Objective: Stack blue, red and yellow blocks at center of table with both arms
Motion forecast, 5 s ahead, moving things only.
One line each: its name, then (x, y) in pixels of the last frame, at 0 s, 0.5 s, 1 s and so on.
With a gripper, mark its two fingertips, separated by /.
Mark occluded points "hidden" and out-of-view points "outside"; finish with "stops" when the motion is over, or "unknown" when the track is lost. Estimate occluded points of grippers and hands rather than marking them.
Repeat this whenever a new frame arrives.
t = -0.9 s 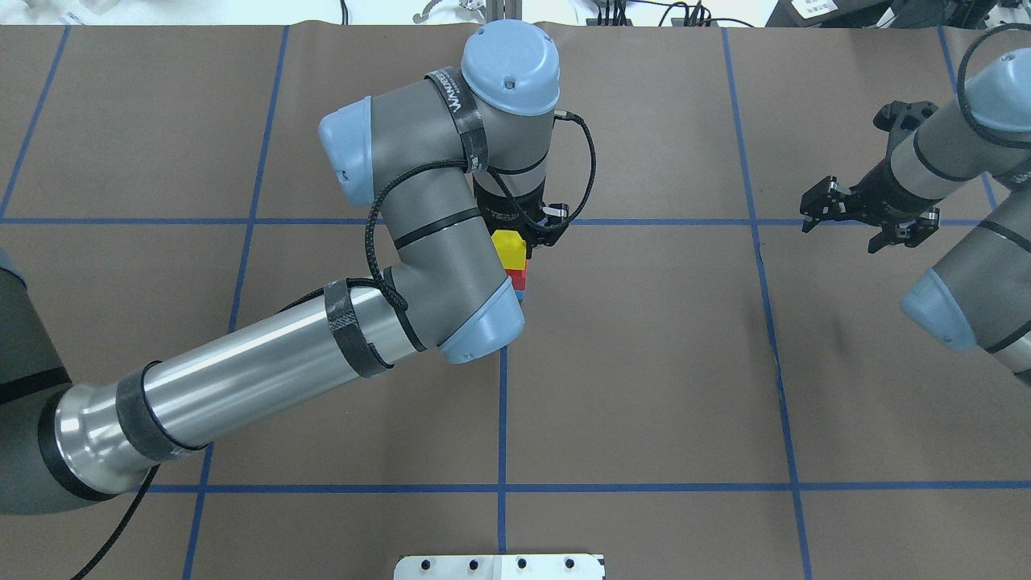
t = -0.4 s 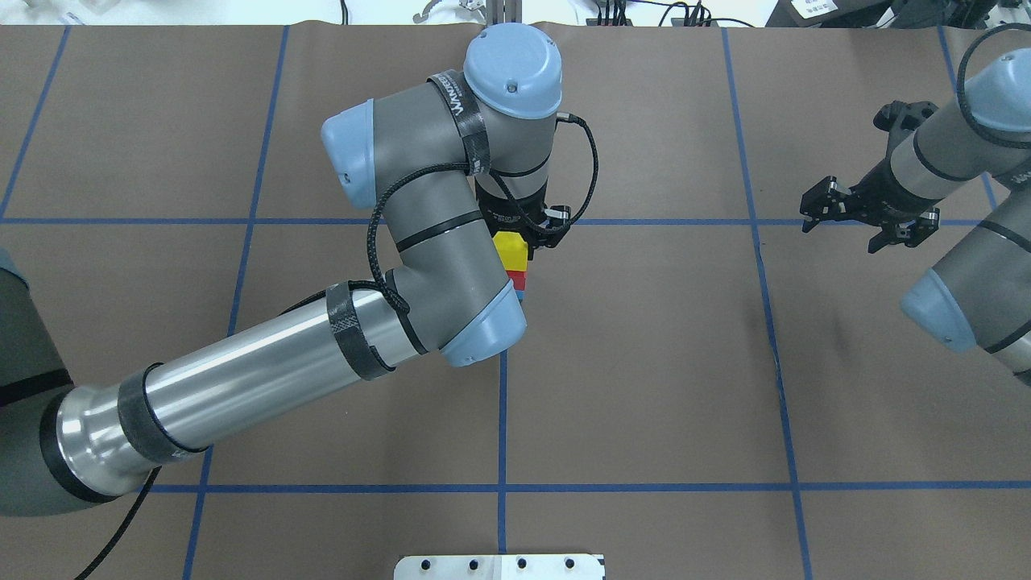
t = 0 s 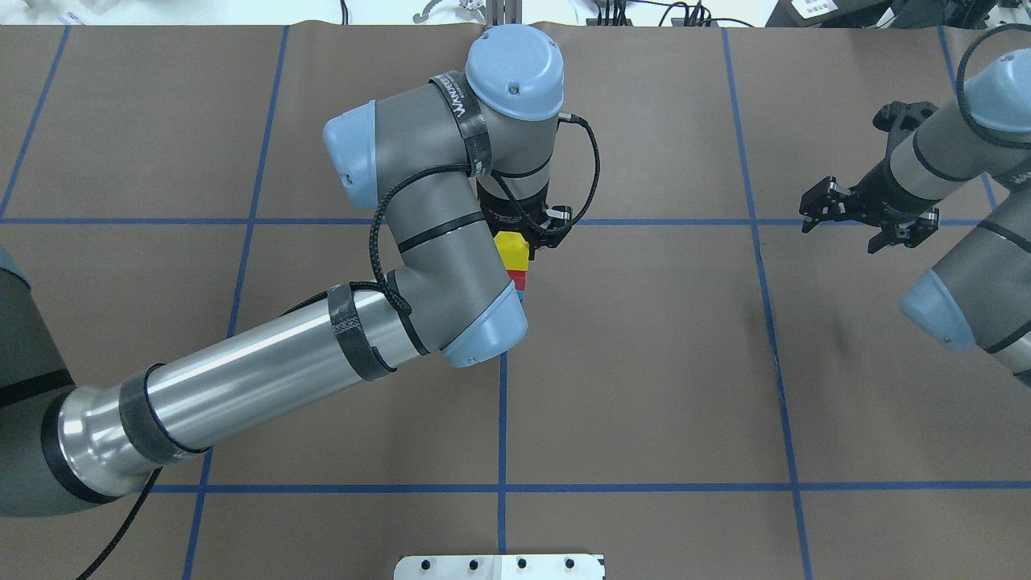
robot's left gripper: (492, 252)/(529, 256) (491, 252)/(528, 256) (491, 253)/(529, 257) (492, 254)/(529, 258) (491, 255)/(530, 259) (479, 250)/(544, 257) (453, 246)/(522, 254) (251, 227)/(322, 245) outside/(43, 228) outside outside
robot's right gripper: (806, 230)/(866, 248) (805, 231)/(865, 249) (803, 234)/(864, 251) (803, 234)/(863, 252) (802, 235)/(862, 252) (801, 235)/(862, 253) (802, 234)/(863, 252) (823, 225)/(884, 244) (895, 206)/(958, 229) (1005, 203)/outside outside

